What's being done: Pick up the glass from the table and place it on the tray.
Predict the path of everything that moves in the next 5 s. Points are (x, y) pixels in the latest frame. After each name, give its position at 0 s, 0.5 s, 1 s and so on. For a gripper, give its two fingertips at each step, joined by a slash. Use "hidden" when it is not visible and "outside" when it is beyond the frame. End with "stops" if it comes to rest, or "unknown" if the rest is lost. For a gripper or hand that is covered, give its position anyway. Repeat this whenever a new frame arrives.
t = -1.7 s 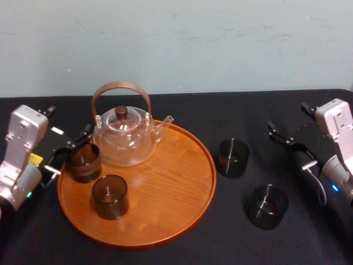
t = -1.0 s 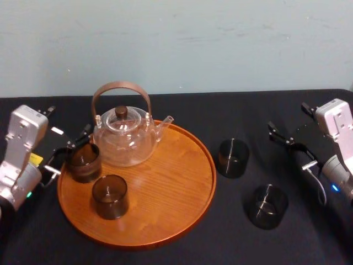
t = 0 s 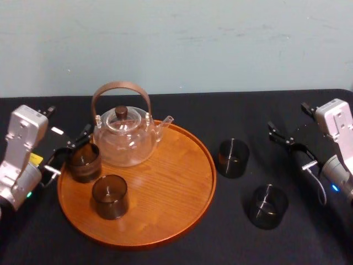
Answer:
robot's right gripper: (271, 121)/(303, 105) (270, 121)/(301, 105) (275, 125)/(305, 111) (283, 150)/(312, 134) (291, 180)/(317, 158) (293, 203)/(315, 177) (282, 220)/(301, 191) (274, 224)/(292, 196) (271, 223)/(289, 197) (267, 222)/(286, 197) (259, 217)/(277, 192)

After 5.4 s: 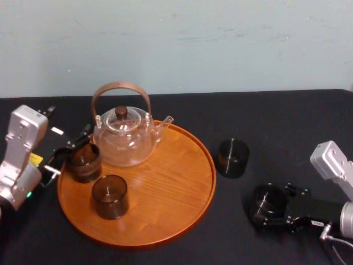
smoky glass cup: (268, 205) (268, 204) (269, 203) (265, 200) (250, 183) (234, 166) (209, 162) (188, 166) (179, 175) (179, 181) (180, 186)
robot's right gripper: (256, 214)/(274, 190) (255, 212)/(273, 187) (256, 211)/(272, 189) (256, 209)/(272, 187) (249, 190)/(265, 167) (223, 172)/(239, 148) (195, 170)/(210, 145) (174, 176)/(188, 150) (167, 186)/(181, 160) (167, 192)/(180, 167) (168, 196)/(181, 171)

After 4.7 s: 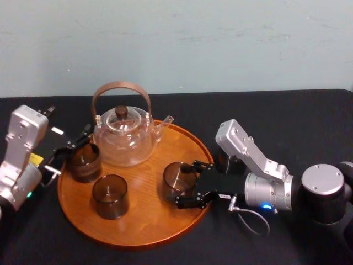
robot's right gripper: (167, 193)/(180, 168) (168, 197)/(181, 173) (169, 198)/(182, 174) (169, 200)/(183, 173) (169, 199)/(183, 172) (181, 199)/(195, 171) (211, 196)/(225, 167) (239, 177)/(256, 150) (256, 157)/(278, 138) (249, 165)/(271, 147) (237, 166)/(258, 148)

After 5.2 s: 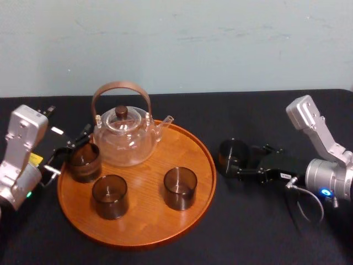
smoky glass cup: (233, 158) (233, 158) (233, 157) (233, 157) (233, 156) (234, 154) (236, 141) (233, 125) (215, 120) (198, 127) (193, 137)
robot's right gripper: (232, 167)/(253, 149) (228, 165)/(248, 149) (223, 159)/(243, 143) (220, 157)/(241, 141) (221, 156)/(240, 141) (221, 156)/(240, 141) (228, 140)/(247, 125) (229, 119)/(248, 103) (202, 120)/(220, 102) (186, 128)/(204, 110) (181, 140)/(197, 121)

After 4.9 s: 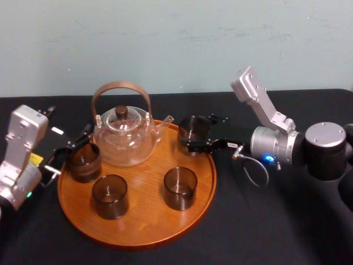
smoky glass cup: (193, 136) (191, 142) (190, 146) (191, 147) stops
robot's right gripper: (181, 138)/(198, 120) (179, 145)/(195, 127) (179, 148)/(195, 130) (180, 149)/(196, 132) (181, 152)/(197, 134) (180, 153)/(198, 133) (182, 153)/(199, 134) (200, 156)/(218, 137) (223, 155)/(242, 135) (248, 131)/(270, 116) (258, 119)/(283, 108)

